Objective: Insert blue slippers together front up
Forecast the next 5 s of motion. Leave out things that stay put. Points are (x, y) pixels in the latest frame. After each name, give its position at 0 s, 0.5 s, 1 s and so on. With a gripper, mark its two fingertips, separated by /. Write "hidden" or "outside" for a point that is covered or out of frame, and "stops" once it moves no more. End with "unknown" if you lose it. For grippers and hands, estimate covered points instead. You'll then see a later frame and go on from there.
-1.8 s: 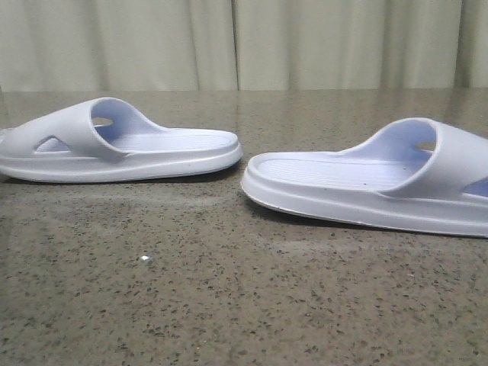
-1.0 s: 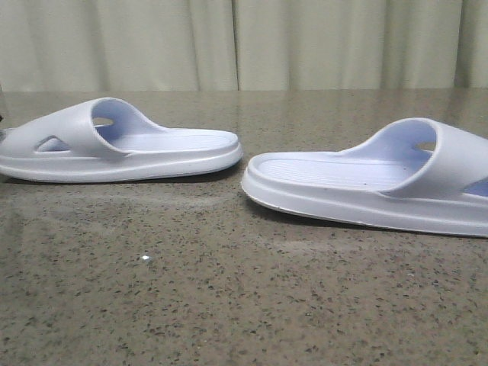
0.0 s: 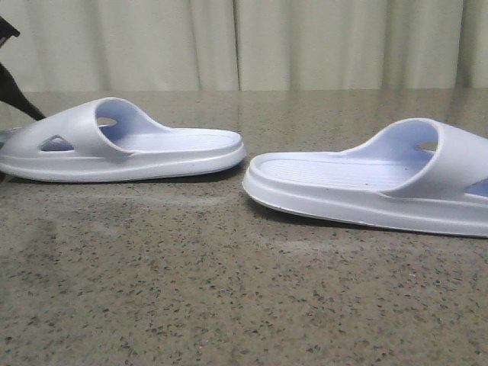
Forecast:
pale blue slipper: (119, 146) (128, 139) (133, 110) (136, 61) (139, 78) stops
left gripper: (46, 120)/(8, 171) (30, 142)/(15, 159) (31, 75)/(17, 94) outside outside outside outside outside outside outside outside

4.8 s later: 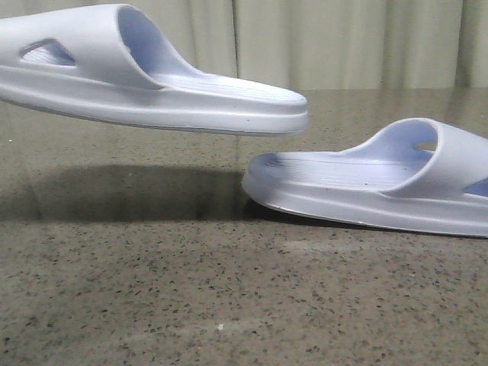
pale blue slipper: (140, 80) (140, 76) (140, 76) (140, 75) (140, 76) (142, 67) (146, 55) (167, 61) (160, 82) (156, 77) (183, 11)
pale blue slipper: (381, 182) (380, 182) (373, 178) (384, 125) (384, 23) (362, 15) (342, 21) (319, 17) (316, 32) (305, 21) hidden
left gripper: outside outside outside outside outside outside outside (18, 14)/(6, 36) (27, 0)/(15, 20) (25, 0)/(12, 18) outside

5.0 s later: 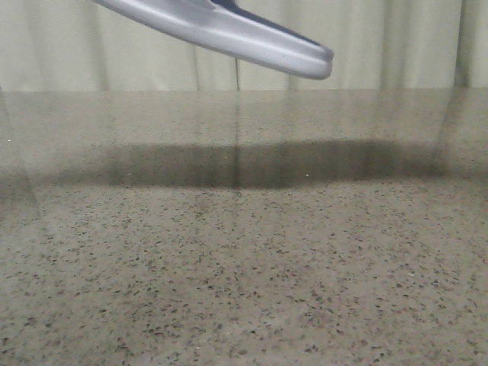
pale blue slipper: (183, 11) (190, 7) (175, 17) (164, 32) (183, 17) (222, 3) (240, 4) (202, 15) (206, 109) (216, 127) (218, 133)
pale blue slipper: hidden hidden (301, 2) (268, 23) (294, 6) (324, 0) hidden (332, 2) (322, 99) (322, 96) (334, 112)
left gripper: outside outside outside outside outside outside outside outside (115, 49)/(95, 66) (124, 86)/(104, 104) (131, 78)/(103, 108)
right gripper: outside outside outside (378, 24)/(384, 48) (403, 2)/(410, 24) outside outside outside outside outside outside

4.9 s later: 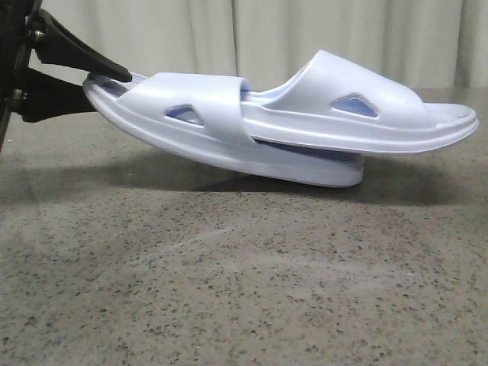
pale blue slipper: (218, 130) (218, 143) (219, 149) stops
pale blue slipper: (335, 111) (328, 116) (322, 114) stops
left gripper: (131, 78)/(105, 104) (130, 77)/(95, 124) (109, 99)/(73, 130) outside outside outside outside outside outside outside outside

